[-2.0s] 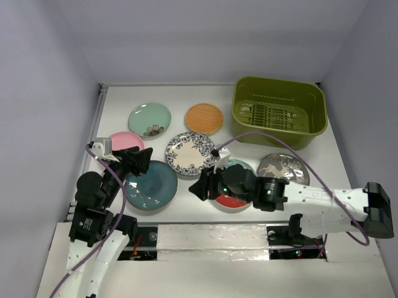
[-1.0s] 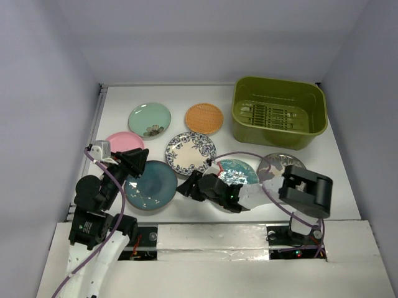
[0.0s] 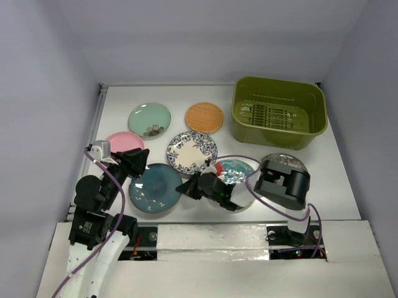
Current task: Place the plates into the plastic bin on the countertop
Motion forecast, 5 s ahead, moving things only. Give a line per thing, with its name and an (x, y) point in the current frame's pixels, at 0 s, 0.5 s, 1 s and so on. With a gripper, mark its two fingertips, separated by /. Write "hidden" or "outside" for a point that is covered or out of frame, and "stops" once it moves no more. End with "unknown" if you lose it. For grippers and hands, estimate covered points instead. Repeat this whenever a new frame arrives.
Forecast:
dark teal plate: (155, 188) (182, 173) (275, 93) (272, 110) (269, 116) stops
pink plate: (122, 148) (122, 148) (122, 148) (122, 148) (122, 148) (122, 148) (122, 148) (122, 149) (135, 152) (222, 81) (265, 102)
robot's left gripper: (141, 147)/(148, 148) (138, 147)/(145, 148) (137, 148)/(145, 149) (137, 149)/(145, 150) (137, 149)/(145, 150) (139, 149)/(144, 150) (137, 149)/(139, 149) (135, 149)/(139, 149) (134, 149)/(139, 148) (132, 149)/(139, 148) (141, 149)/(148, 147)
robot's right gripper: (177, 187)/(177, 187) (202, 172)/(202, 172) (289, 105)/(289, 105) (288, 117)/(288, 117) (286, 112)/(296, 121) (262, 96)/(262, 96) (151, 143)/(158, 143) (142, 152)/(147, 152) (154, 154)/(154, 154) (242, 94)/(242, 94) (297, 111)/(297, 111)

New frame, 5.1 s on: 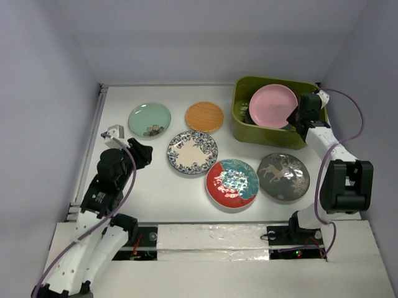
pink plate: (274, 107) (275, 113) (275, 119) stops
white plate with blue floral rim: (192, 152) (192, 152) (192, 152) (192, 152) (191, 150) (184, 151) (200, 158) (224, 140) (267, 107) (274, 113) (273, 117)
robot's left gripper: (144, 149)/(151, 147) (154, 162)/(164, 157) (161, 162)/(171, 156) (171, 157)/(176, 153) (169, 153)/(170, 152) (158, 151)/(159, 150) (172, 159)/(173, 158) (171, 156)/(175, 154) (188, 174)/(196, 172) (198, 177)/(210, 178) (209, 175)/(219, 176)
robot's right gripper: (294, 117)/(294, 117) (291, 116)/(297, 121) (295, 111)/(303, 119) (282, 127)/(288, 130) (253, 145)/(253, 145) (215, 157)/(226, 156) (212, 153)/(219, 153) (233, 137)/(233, 137) (293, 102)/(293, 102) (294, 114)/(294, 114) (291, 112)/(296, 119)

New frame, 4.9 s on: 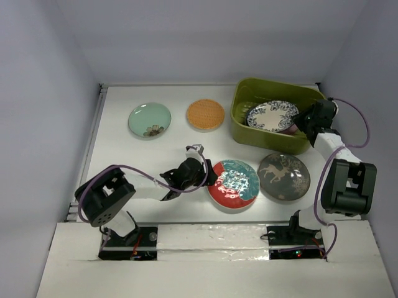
white plate with blue floral rim: (273, 117) (275, 118) (275, 119) (275, 119) (275, 119) (275, 119) (275, 119) (277, 119) (279, 120) stops
red and teal plate: (233, 184) (235, 186) (236, 184) (214, 172) (208, 164) (215, 154) (256, 104) (267, 110) (272, 117) stops
grey reindeer plate: (284, 176) (285, 176) (290, 177) stops
robot's left gripper: (206, 176)/(217, 176) (213, 175)/(218, 175) (215, 171)/(217, 171) (190, 158)/(192, 158) (186, 155)/(188, 155) (181, 153)/(186, 152) (208, 172)/(217, 173) (238, 176)/(251, 179) (257, 179)/(271, 184) (263, 178)/(276, 182) (269, 173)/(272, 174)
robot's right gripper: (292, 117)/(293, 118) (292, 105)/(302, 119) (299, 106)/(299, 106) (241, 139)/(252, 141) (223, 156)/(232, 153) (225, 151)/(225, 151) (285, 95)/(285, 95) (289, 110)/(289, 110) (289, 105)/(299, 116) (298, 97)/(310, 109) (288, 125)/(297, 132)

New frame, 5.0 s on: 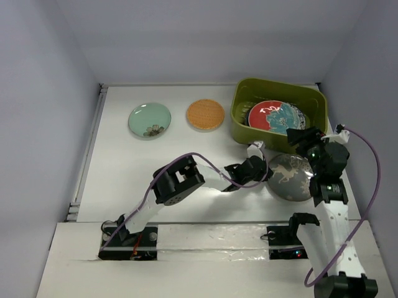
grey reindeer plate: (292, 178) (265, 183) (238, 182) (222, 168) (224, 167) (231, 142) (251, 113) (274, 109) (276, 117) stops
robot's left gripper: (270, 173)/(272, 173) (241, 182)/(243, 182) (210, 172)/(211, 172) (197, 161)/(198, 160) (200, 163)/(200, 163) (196, 156)/(199, 154) (160, 132)/(169, 124) (146, 143)/(153, 132) (146, 141)/(151, 130) (144, 138)/(146, 133) (143, 139)/(144, 137)
robot's right gripper: (288, 128)/(297, 135) (285, 147)/(286, 147) (263, 165)/(272, 171) (238, 173)/(248, 176) (236, 166)/(243, 169) (243, 156)/(243, 156) (282, 92)/(282, 92) (288, 111)/(288, 111) (288, 114)/(295, 122) (298, 102)/(312, 116) (271, 122)/(282, 128)

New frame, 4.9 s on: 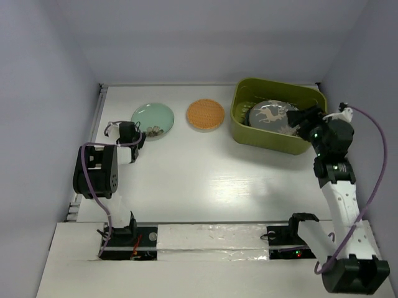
mint green flower plate: (152, 120) (158, 139) (172, 152) (180, 156) (225, 119) (269, 103) (283, 111) (282, 117) (279, 118) stops
orange woven plate: (206, 114) (206, 114) (206, 114) (206, 114) (206, 114) (206, 114) (206, 114) (206, 114) (206, 114) (205, 115) (192, 125)
robot's left gripper: (143, 136)/(143, 134) (144, 151)/(144, 150) (152, 160)/(152, 159) (158, 164)/(159, 163) (158, 159)/(161, 155) (172, 149)/(178, 144) (183, 129)/(193, 122) (188, 129)/(197, 122) (191, 128)/(196, 122) (192, 124)/(193, 122) (179, 131)/(179, 130)
robot's right gripper: (287, 111)/(298, 120) (229, 163)/(230, 163) (198, 160)/(210, 165) (193, 159)/(196, 161) (220, 140)/(221, 140) (292, 98)/(293, 99) (292, 119)/(293, 120) (291, 111)/(302, 125) (297, 107)/(308, 121) (301, 112)/(306, 118) (249, 142)/(253, 144)

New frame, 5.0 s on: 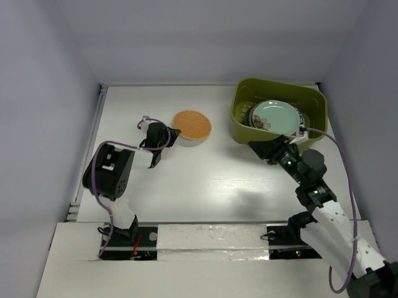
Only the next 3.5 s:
orange woven plate: (192, 125) (192, 131) (205, 128) (266, 89) (275, 108) (276, 117) stops
robot's left gripper: (179, 131)/(179, 130) (172, 144)/(173, 143) (178, 153)/(179, 152) (171, 160)/(179, 158) (162, 162)/(175, 161) (162, 163)/(175, 162) (158, 157)/(172, 159) (141, 140)/(158, 149)
robot's right gripper: (248, 142)/(253, 144) (216, 156)/(226, 162) (212, 146)/(212, 146) (283, 90)/(283, 90) (285, 115)/(285, 115) (285, 115)/(293, 124) (298, 109)/(310, 124) (311, 129)/(311, 129)

